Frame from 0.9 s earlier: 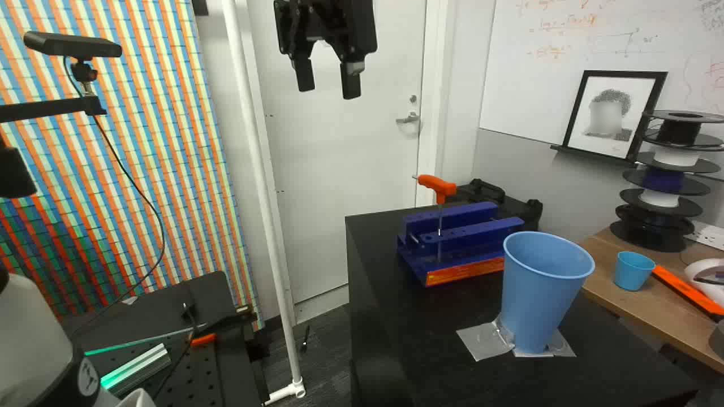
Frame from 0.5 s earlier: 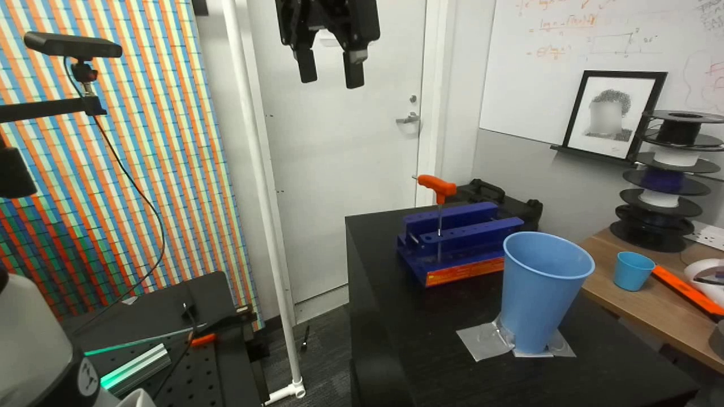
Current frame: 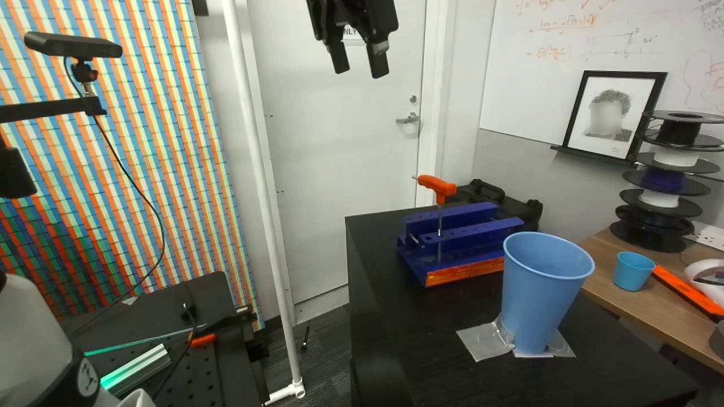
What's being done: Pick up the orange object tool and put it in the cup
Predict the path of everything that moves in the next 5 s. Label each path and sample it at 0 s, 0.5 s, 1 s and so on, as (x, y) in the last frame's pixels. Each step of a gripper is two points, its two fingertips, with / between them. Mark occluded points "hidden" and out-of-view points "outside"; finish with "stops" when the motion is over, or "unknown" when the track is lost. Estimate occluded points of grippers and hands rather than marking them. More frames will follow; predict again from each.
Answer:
orange T-handle hex key: (439, 207) (439, 207) (439, 207) (439, 207) (439, 208) (439, 209) (443, 212) (447, 207) (445, 183) (440, 146) (460, 129)
blue and orange tool rack: (457, 243) (457, 243) (457, 243) (457, 243) (457, 243) (457, 243) (457, 245) (458, 245) (461, 238) (465, 230) (465, 230)
gripper: (382, 76)/(346, 74) (418, 121)/(398, 109) (424, 140)/(413, 126) (418, 160)/(413, 144) (422, 183)/(421, 164) (438, 193)/(435, 177) (446, 196)/(444, 191) (449, 193)/(448, 189) (448, 161)/(445, 157) (443, 122)/(440, 119) (463, 94)/(459, 92)

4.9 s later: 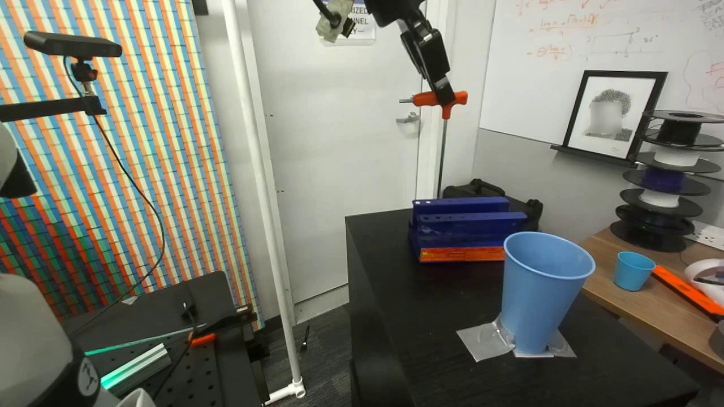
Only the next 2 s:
orange T-handle hex key: (443, 128) (505, 133) (556, 147) (543, 213) (520, 256)
gripper: (449, 102)/(445, 99) (521, 73)/(515, 72) (576, 107)/(567, 105) (558, 183)/(547, 175) (526, 124)/(501, 106)

